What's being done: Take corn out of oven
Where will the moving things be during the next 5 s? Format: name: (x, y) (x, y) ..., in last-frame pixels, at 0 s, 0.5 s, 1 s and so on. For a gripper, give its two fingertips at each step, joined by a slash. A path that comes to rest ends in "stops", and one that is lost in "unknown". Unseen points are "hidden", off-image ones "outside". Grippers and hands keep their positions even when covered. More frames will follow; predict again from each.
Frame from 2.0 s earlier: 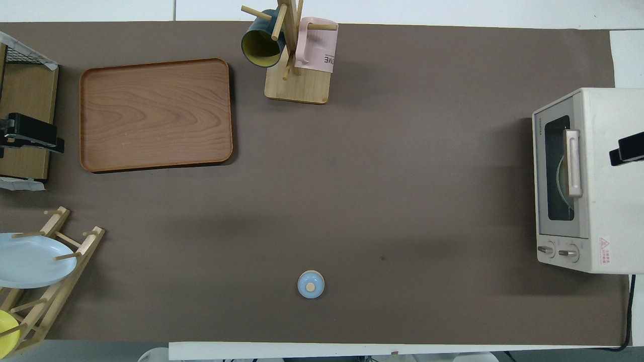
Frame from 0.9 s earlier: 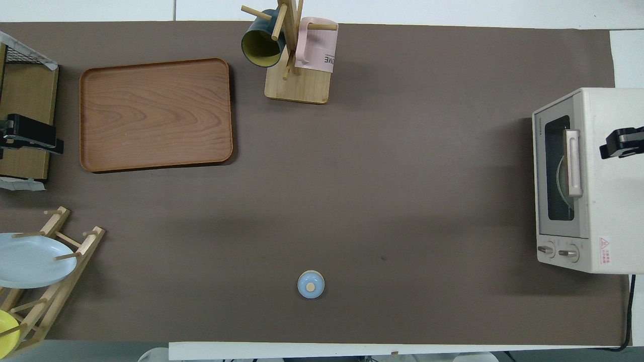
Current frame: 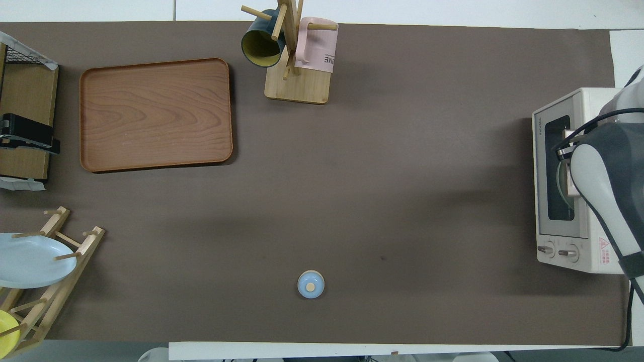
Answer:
oven door with glass window: (560, 166) (543, 166) (508, 172) stops
pale green plate: (592, 181) hidden (559, 182) (555, 181) (554, 181) hidden hidden hidden (412, 156) (344, 163) (315, 172)
yellow corn cob: hidden hidden (562, 191) (558, 190) (556, 190) hidden hidden hidden (432, 153) (362, 162) (325, 170)
robot's right gripper: (573, 160)/(572, 160) (530, 156)/(530, 156) (471, 152)/(470, 152) (464, 150)/(461, 150) (460, 147)/(453, 148) (516, 166)/(494, 166) (524, 170)/(503, 171) (516, 172)/(514, 172) (416, 153)/(415, 153) (294, 165)/(293, 165) (280, 162)/(268, 160)

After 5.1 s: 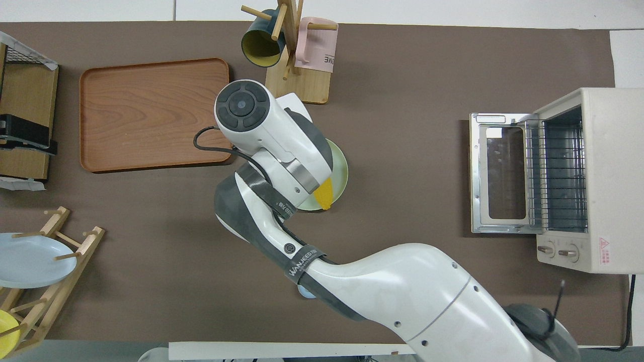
oven door with glass window: (505, 173) (505, 173) (505, 173) (505, 173) (508, 172) (527, 168) (558, 166) stops
pale green plate: (310, 173) (310, 173) (310, 173) (310, 173) (310, 173) (310, 173) (310, 173) (309, 172) (301, 163) stops
yellow corn cob: (318, 172) (318, 172) (318, 172) (318, 172) (318, 172) (318, 172) (318, 172) (312, 172) (252, 154) (185, 132) (141, 113)
robot's left gripper: (49, 147)/outside (85, 158)/(30, 167) (218, 173)/(175, 184) (289, 161)/(252, 174) (326, 149)/(293, 164) (325, 150)/(292, 164) (323, 156)/(303, 165) (316, 159)/(297, 165) (257, 137)/(237, 143) (190, 117)/(168, 117) (153, 97)/(131, 98)
robot's right gripper: (284, 155)/(265, 151) (425, 130)/(389, 128) (442, 161)/(442, 161) (461, 174)/(460, 174) (468, 175)/(468, 176) (499, 168)/(498, 168) (568, 161)/(567, 161) (577, 161)/(576, 162) (581, 149)/(572, 151) outside/(587, 138) outside/(604, 145)

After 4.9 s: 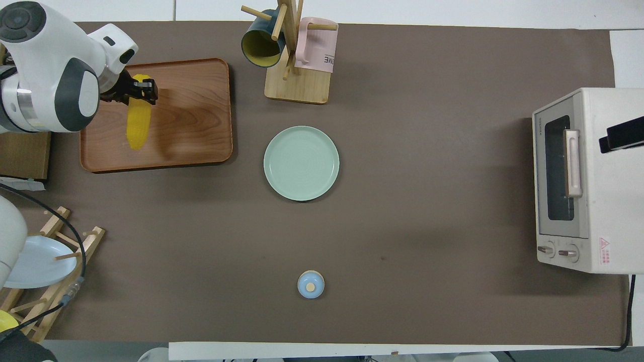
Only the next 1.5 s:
yellow corn cob: (139, 113) (155, 112) (163, 112) (163, 112)
robot's left gripper: (150, 98)/(128, 99) (166, 98)/(143, 100) (129, 101)/(83, 106) (64, 118)/(9, 127)
robot's right gripper: outside/(605, 145) outside/(609, 145) outside/(619, 145) outside/(619, 146)

